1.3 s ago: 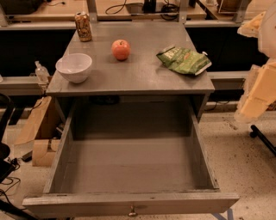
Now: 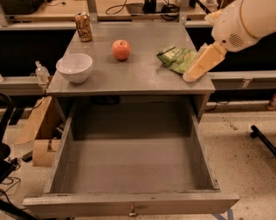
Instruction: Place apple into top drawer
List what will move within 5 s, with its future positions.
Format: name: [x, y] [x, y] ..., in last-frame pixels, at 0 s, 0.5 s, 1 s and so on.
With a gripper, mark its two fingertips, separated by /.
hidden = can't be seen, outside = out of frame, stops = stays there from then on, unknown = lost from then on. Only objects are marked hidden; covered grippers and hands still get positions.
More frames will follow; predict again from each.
red apple: [121, 50] [121, 50] [121, 50] [121, 50] [121, 50] [121, 50] [121, 50] [116, 50] [114, 49] [121, 43] [131, 46]
robot gripper: [186, 78]/[206, 18] [168, 63]/[199, 19] [159, 59]/[192, 21] [146, 54]/[178, 19] [130, 50]/[160, 17] [117, 53]/[145, 24] [106, 59]/[132, 36] [106, 57]/[117, 41] [106, 56]/[113, 43] [112, 51]/[120, 37] [122, 56]/[131, 40]

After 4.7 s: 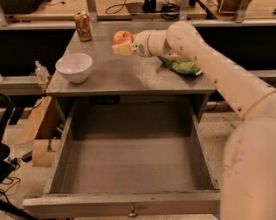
red apple: [123, 40] [135, 49] [153, 73] [160, 89] [157, 100] [146, 123] [138, 137] [131, 145] [125, 153] [124, 153] [123, 155]
robot gripper: [114, 49]/[122, 35] [125, 59]/[135, 43] [143, 86]/[153, 67] [150, 101]/[161, 81] [147, 112]/[157, 92] [138, 136]/[145, 117] [132, 149]/[136, 130] [127, 158]/[129, 138] [121, 166]/[122, 146] [120, 168]/[123, 144] [119, 172]/[126, 141]

